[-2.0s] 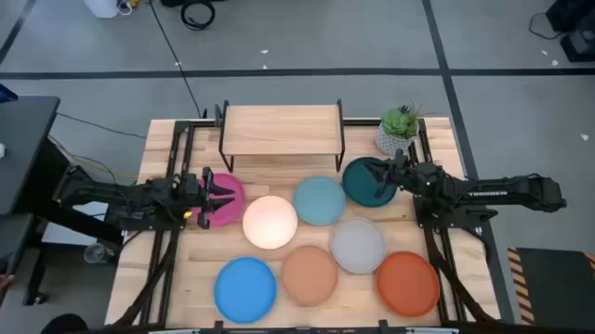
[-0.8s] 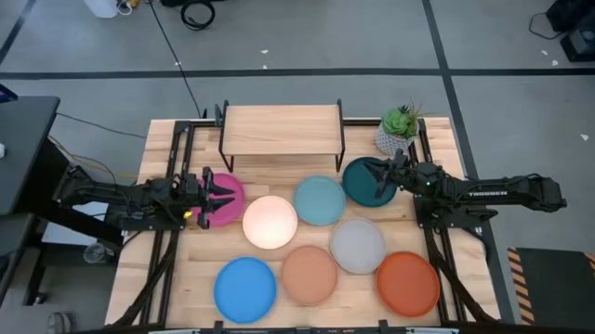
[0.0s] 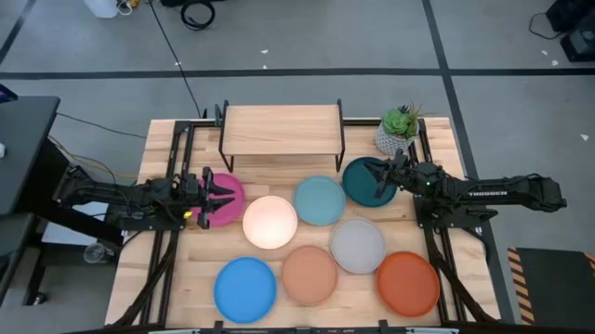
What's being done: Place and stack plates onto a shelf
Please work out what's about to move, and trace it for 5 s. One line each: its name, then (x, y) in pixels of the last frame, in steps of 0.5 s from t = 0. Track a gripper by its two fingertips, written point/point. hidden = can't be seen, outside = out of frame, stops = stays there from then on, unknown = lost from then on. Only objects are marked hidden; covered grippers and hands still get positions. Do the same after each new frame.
dark teal plate: (369, 182) (369, 182) (369, 182) (369, 182) (369, 182) (369, 182) (370, 177) (374, 163) (330, 141) (309, 126) (309, 125)
robot's left gripper: (235, 193)/(235, 199) (234, 190)/(234, 196) (232, 194)/(231, 200) (235, 185)/(235, 191) stops
robot's right gripper: (363, 161)/(364, 160) (363, 161)/(364, 160) (357, 171)/(357, 170) (357, 192)/(357, 191) (364, 211)/(365, 202) (369, 209)/(370, 202) (368, 208)/(368, 207) (370, 193)/(371, 193) (333, 168)/(333, 167) (316, 153)/(316, 153) (319, 153)/(318, 149)

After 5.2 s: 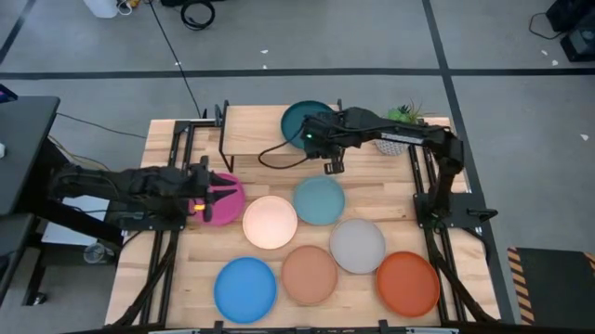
light teal plate: (319, 200) (319, 200) (319, 200) (319, 200) (317, 200) (301, 197) (283, 175) (265, 148) (246, 122) (249, 125) (251, 129)
robot's left gripper: (237, 184)/(238, 190) (241, 194)/(241, 202) (243, 194)/(243, 202) (243, 194)/(243, 202) (243, 194)/(243, 202) (244, 194)/(245, 202) (234, 202)/(234, 209) (227, 191)/(228, 199) (224, 182)/(225, 190) (224, 175)/(225, 183) (223, 173)/(224, 181)
robot's right gripper: (324, 150)/(323, 144) (323, 188)/(323, 181) (317, 228)/(316, 222) (318, 227)/(317, 220) (321, 226)/(320, 225) (315, 224)/(315, 224) (283, 203)/(283, 203) (260, 165)/(260, 164) (260, 147)/(260, 147) (266, 149)/(266, 149) (270, 151)/(268, 145)

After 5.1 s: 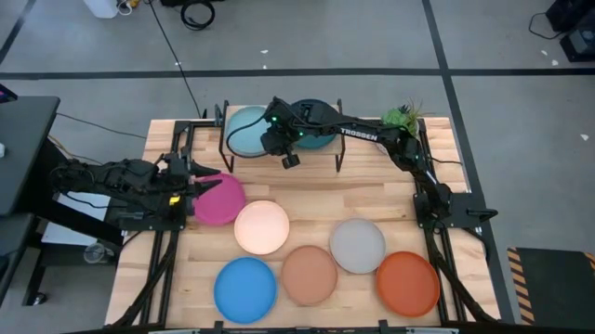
cream plate: (261, 227) (261, 227) (261, 227) (261, 227) (261, 227) (275, 218) (275, 175) (264, 132) (256, 127) stops
robot's left gripper: (223, 173)/(224, 181) (227, 204)/(225, 212) (240, 216)/(240, 224) (240, 239)/(237, 246) (241, 238)/(237, 244) (254, 241)/(254, 242) (268, 197)/(268, 197) (258, 149)/(258, 150) (251, 152)/(251, 152) (251, 147)/(251, 153) (255, 146)/(255, 156)
robot's right gripper: (269, 151)/(267, 145) (290, 178)/(288, 171) (315, 213)/(314, 206) (327, 210)/(327, 203) (321, 209)/(321, 202) (321, 205)/(321, 198) (337, 189)/(339, 182) (333, 194)/(334, 187) stops

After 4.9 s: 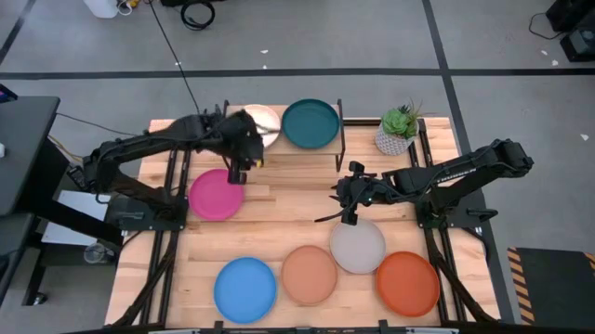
magenta plate: (216, 194) (216, 194) (216, 194) (216, 194) (226, 199) (263, 184) (301, 143) (309, 127) stops
robot's left gripper: (258, 152)/(257, 161) (253, 186)/(252, 195) (232, 211)/(236, 218) (237, 206)/(241, 213) (235, 210)/(236, 212) (267, 216)/(267, 216) (293, 154)/(293, 155) (301, 152)/(301, 152) (303, 144)/(302, 147) (289, 185)/(285, 193) (258, 245)/(255, 253)
robot's right gripper: (331, 196)/(332, 189) (330, 198)/(331, 191) (329, 198)/(329, 190) (327, 198)/(328, 190) (327, 198)/(328, 191) (329, 198)/(329, 191) (332, 205)/(333, 198) stops

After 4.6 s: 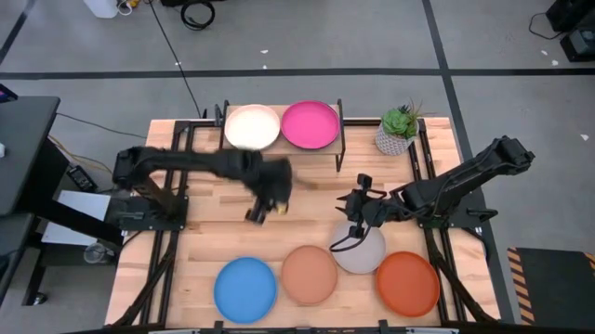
bright blue plate: (244, 289) (244, 289) (244, 289) (244, 282) (255, 251) (270, 221) (284, 200) (298, 179) (305, 158) (309, 136) (312, 114)
robot's left gripper: (280, 204)/(276, 212) (258, 250)/(256, 257) (254, 257)/(253, 265) (250, 254)/(250, 254) (265, 216)/(265, 216) (274, 184)/(274, 184) (282, 167)/(282, 167) (293, 148)/(293, 148) (300, 116)/(300, 116) (298, 82)/(298, 82) (297, 76)/(297, 76)

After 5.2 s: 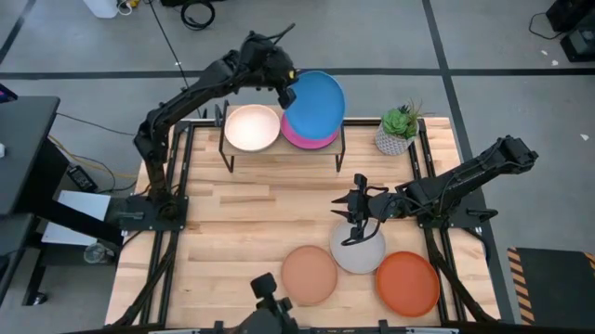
bright blue plate: (313, 105) (311, 109) (308, 112) (301, 120) (294, 131) (298, 136) (302, 135) (307, 132) (312, 129) stops
robot's left gripper: (297, 79)/(297, 80) (291, 87)/(292, 87) (292, 88)/(292, 88) (283, 96)/(283, 96) (278, 106)/(278, 107) (284, 112)/(284, 112) (288, 108)/(289, 110) (281, 68)/(285, 79) (269, 66)/(272, 79) (294, 88)/(296, 99) (287, 93)/(289, 103)
robot's right gripper: (331, 210)/(332, 203) (331, 210)/(332, 203) (332, 198)/(333, 190) (327, 164)/(326, 157) (318, 149)/(314, 143) (311, 146)/(308, 142) (313, 140)/(312, 139) (320, 136)/(319, 134) (325, 138)/(324, 135) (325, 136)/(324, 133) (322, 135)/(321, 130)

